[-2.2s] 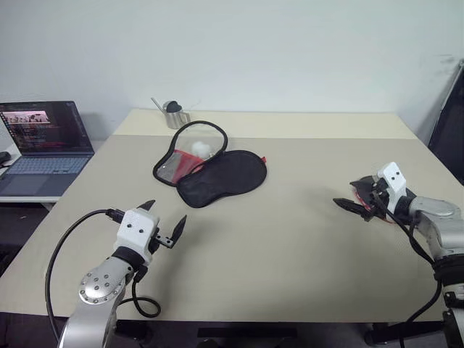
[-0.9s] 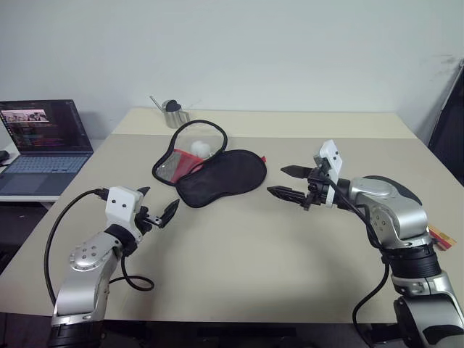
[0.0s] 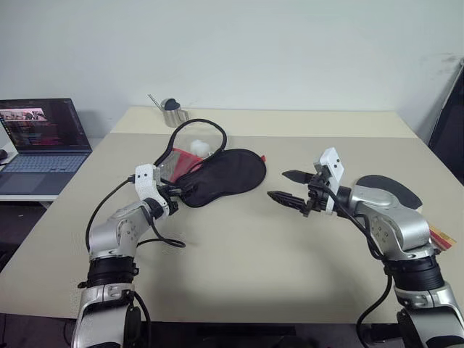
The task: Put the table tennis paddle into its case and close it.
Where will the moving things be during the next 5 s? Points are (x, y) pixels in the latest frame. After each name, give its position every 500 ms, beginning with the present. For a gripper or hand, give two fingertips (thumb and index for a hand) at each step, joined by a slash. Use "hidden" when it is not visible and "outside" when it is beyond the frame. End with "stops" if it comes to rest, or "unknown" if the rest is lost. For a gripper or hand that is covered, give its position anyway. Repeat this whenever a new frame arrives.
black and red paddle case: (208, 165) (210, 164) (225, 167) (231, 171) (231, 173) (232, 174) (233, 174) (231, 174) (229, 175) (236, 180) (256, 186)
white zipper charm: (200, 148) (202, 148) (203, 148) (203, 149) (202, 149) (203, 148) (204, 148) (202, 148) (200, 149) (206, 150) (220, 155)
left gripper: (178, 178)/(196, 186) (190, 182)/(201, 184) (210, 188)/(216, 190) (224, 196)/(229, 199) (224, 202)/(231, 206) (203, 187)/(216, 196) (182, 173)/(202, 187) (180, 171)/(198, 184) (187, 178)/(203, 194) (204, 188)/(215, 209) (218, 186)/(228, 208)
right gripper: (282, 173)/(267, 193) (286, 172)/(270, 192) (290, 173)/(274, 192) (295, 174)/(278, 193) (299, 175)/(282, 194) (282, 179)/(268, 195) (266, 183)/(254, 196) (256, 191)/(248, 199) (252, 197)/(248, 200) (266, 202)/(263, 205) (302, 202)/(299, 205)

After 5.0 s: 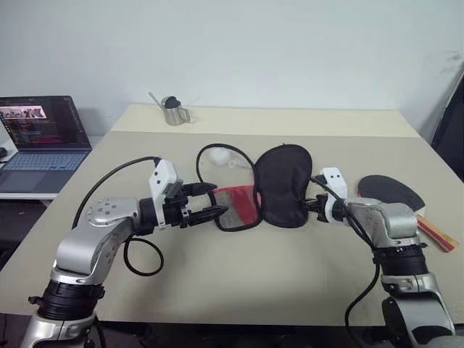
black and red paddle case: (256, 186) (269, 189) (275, 189) (276, 191) (277, 191) (275, 191) (274, 191) (270, 192) (264, 192) stops
table tennis paddle: (399, 205) (398, 204) (397, 204) (399, 205) (399, 205) (397, 204) (396, 204) (389, 201) (362, 192) (347, 185) (347, 183)
white zipper charm: (220, 155) (231, 158) (236, 160) (238, 160) (238, 161) (236, 161) (235, 161) (231, 162) (224, 164) stops
left gripper: (218, 186)/(228, 208) (227, 183)/(238, 204) (233, 184)/(244, 206) (235, 183)/(246, 205) (242, 183)/(252, 206) (251, 185)/(261, 210) (251, 185)/(261, 210) (252, 184)/(261, 209) (251, 182)/(261, 208) (250, 181)/(261, 206) (246, 180)/(257, 204)
right gripper: (302, 202)/(299, 205) (314, 206)/(311, 209) (322, 204)/(319, 207) (356, 185)/(341, 190) (393, 182)/(370, 190) (418, 206)/(397, 216) (430, 217)/(408, 227) (420, 221)/(403, 229) (386, 211)/(374, 216) (364, 203)/(355, 207) (357, 200)/(350, 203)

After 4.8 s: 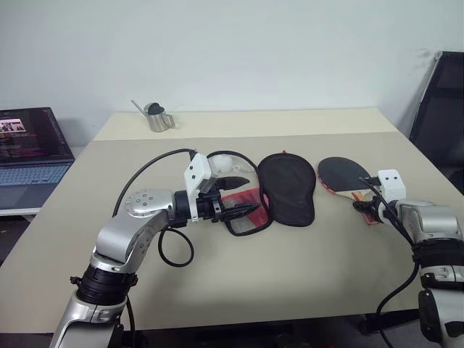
table tennis paddle: (348, 183) (346, 182) (344, 180) (316, 147) (288, 173) (293, 175) (294, 175) (291, 178) (291, 178) stops
white zipper charm: (222, 164) (221, 163) (221, 163) (222, 162) (230, 159) stops
left gripper: (249, 181)/(260, 205) (241, 179)/(252, 203) (220, 177)/(233, 199) (216, 178)/(230, 200) (215, 180)/(230, 202) (217, 179)/(231, 201) (219, 180)/(233, 202) (200, 181)/(215, 200) (162, 182)/(181, 195) (193, 183)/(207, 195) (222, 184)/(234, 198)
right gripper: (360, 202)/(352, 204) (352, 198)/(346, 200) (352, 195)/(347, 198) (324, 167)/(319, 170) (297, 191)/(291, 194) (299, 194)/(294, 197) (300, 194)/(295, 198) (299, 182)/(289, 191) (304, 158)/(285, 174) (290, 162)/(273, 183) (291, 160)/(274, 182)

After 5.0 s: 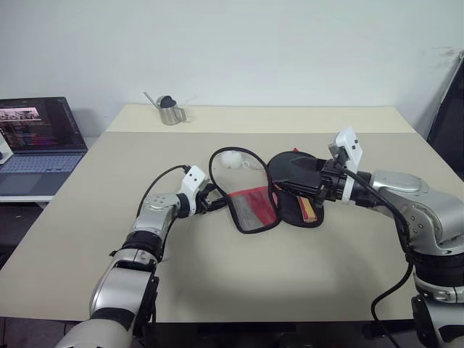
black and red paddle case: (268, 190) (289, 187) (296, 187) (297, 187) (295, 187) (290, 186) (286, 186) (267, 210) (272, 232) (280, 250) (285, 253)
table tennis paddle: (295, 178) (295, 178) (295, 178) (296, 178) (294, 178) (290, 178) (287, 180) (268, 204) (273, 224) (281, 240) (286, 244)
white zipper charm: (231, 159) (231, 158) (232, 157) (234, 157) (232, 157) (229, 158) (225, 159) (228, 160) (233, 173) (235, 184) (238, 186)
left gripper: (219, 186)/(231, 199) (270, 165)/(279, 179) (264, 169)/(273, 188) (239, 169)/(250, 191) (231, 166)/(243, 189) (229, 165)/(242, 187) (219, 194)/(228, 218) (208, 232)/(213, 260) (208, 247)/(211, 278) (211, 256)/(212, 290) (211, 258)/(211, 292)
right gripper: (291, 161)/(273, 183) (300, 153)/(285, 174) (315, 163)/(299, 178) (327, 183)/(309, 190) (321, 193)/(305, 194) (308, 197)/(300, 195) (301, 199)/(296, 196) (282, 224)/(278, 220) (287, 245)/(283, 242) (297, 264)/(293, 261) (303, 268)/(298, 265)

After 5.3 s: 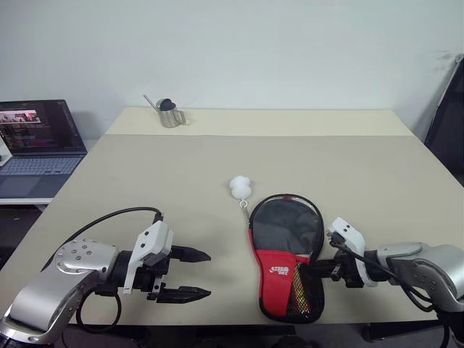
white zipper charm: (241, 187) (243, 187) (243, 187) (241, 187) (241, 187) (243, 188) (250, 188) (250, 187) (249, 186) (255, 186) (261, 183)
left gripper: (211, 258)/(211, 292) (213, 257)/(214, 291) (216, 253)/(218, 287) (217, 216)/(226, 242) (219, 184)/(234, 199) (225, 173)/(241, 182) (242, 184)/(256, 194) (247, 188)/(256, 194) (248, 189)/(255, 193) (253, 190)/(259, 193) (259, 186)/(265, 190)
right gripper: (306, 270)/(302, 268) (309, 270)/(304, 267) (323, 256)/(308, 260) (308, 223)/(291, 239) (282, 211)/(268, 231) (268, 217)/(254, 238) (267, 221)/(251, 239) (270, 218)/(254, 235) (274, 217)/(259, 233) (275, 221)/(260, 238) (272, 226)/(254, 244)

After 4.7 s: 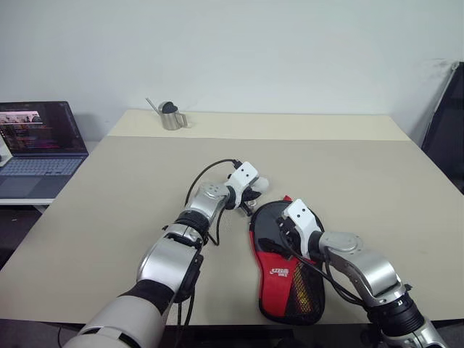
white zipper charm: (258, 186) (263, 180) (278, 177) (303, 184) (300, 191) (292, 185) (299, 191) stops
white VR controller: hidden hidden (2, 177) (11, 196) (4, 215) hidden hidden hidden hidden hidden hidden
left gripper: (256, 190)/(262, 194) (262, 183)/(267, 187) (277, 180)/(281, 183) (299, 186)/(302, 190) (294, 192)/(298, 196) (270, 173)/(278, 182) (238, 142)/(254, 156) (255, 169)/(271, 187) (272, 197)/(288, 217) (290, 227)/(303, 250) (296, 231)/(305, 260)
right gripper: (275, 223)/(258, 241) (270, 228)/(251, 246) (268, 233)/(247, 251) (270, 236)/(247, 253) (269, 235)/(246, 252) (265, 233)/(244, 250) (272, 229)/(253, 246) (292, 213)/(274, 232) (312, 197)/(295, 217) (323, 187)/(308, 209) (318, 163)/(302, 178)
human hand: outside outside (0, 168)/(12, 175) (2, 182)/(37, 192) (0, 201)/(38, 207) outside outside outside outside outside outside

